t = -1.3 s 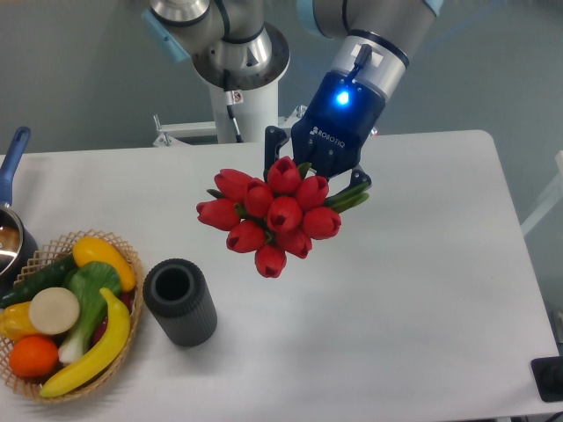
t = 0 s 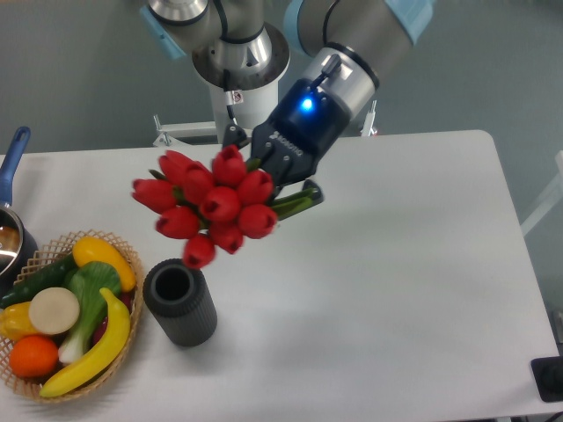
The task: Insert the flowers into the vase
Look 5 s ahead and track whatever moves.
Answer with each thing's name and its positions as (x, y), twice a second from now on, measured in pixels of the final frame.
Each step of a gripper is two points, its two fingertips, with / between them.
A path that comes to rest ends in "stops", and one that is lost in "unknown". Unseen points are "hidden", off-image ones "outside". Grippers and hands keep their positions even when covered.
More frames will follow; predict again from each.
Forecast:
red tulip bouquet: (213, 206) (139, 202) (90, 203) (90, 203) (108, 204) (128, 207) (133, 213) (139, 219) (150, 229) (159, 237) (162, 242)
gripper: (231, 239)/(211, 222) (167, 240)/(151, 220) (100, 247)/(90, 226) (98, 247)/(89, 225) (122, 247)/(112, 225) (129, 253)/(119, 230) (131, 257)/(122, 234) (136, 260)/(126, 237) (145, 271)/(135, 248) (154, 273)/(144, 252) (156, 277)/(146, 256)

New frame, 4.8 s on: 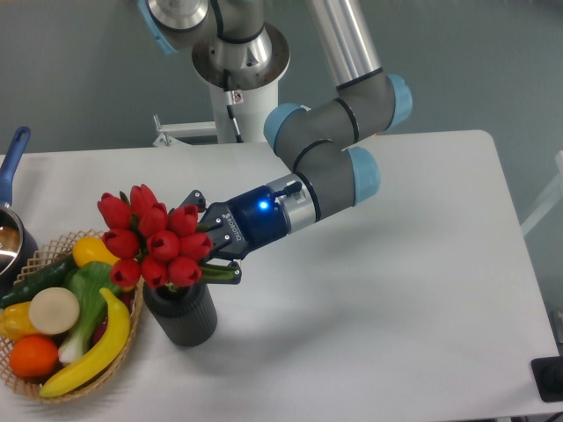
red tulip bouquet: (162, 241) (163, 245) (167, 250) (171, 256) (174, 260) (175, 263) (178, 268) (176, 268) (167, 263) (158, 257) (150, 252)
gripper: (155, 276)/(145, 255) (157, 278)/(147, 257) (162, 287)/(153, 267) (168, 291)/(158, 271) (171, 292)/(161, 272) (176, 294)/(166, 273) (175, 300)/(163, 276) (187, 306)/(162, 258) (185, 299)/(159, 249) (187, 293)/(161, 247) (208, 287)/(180, 245)

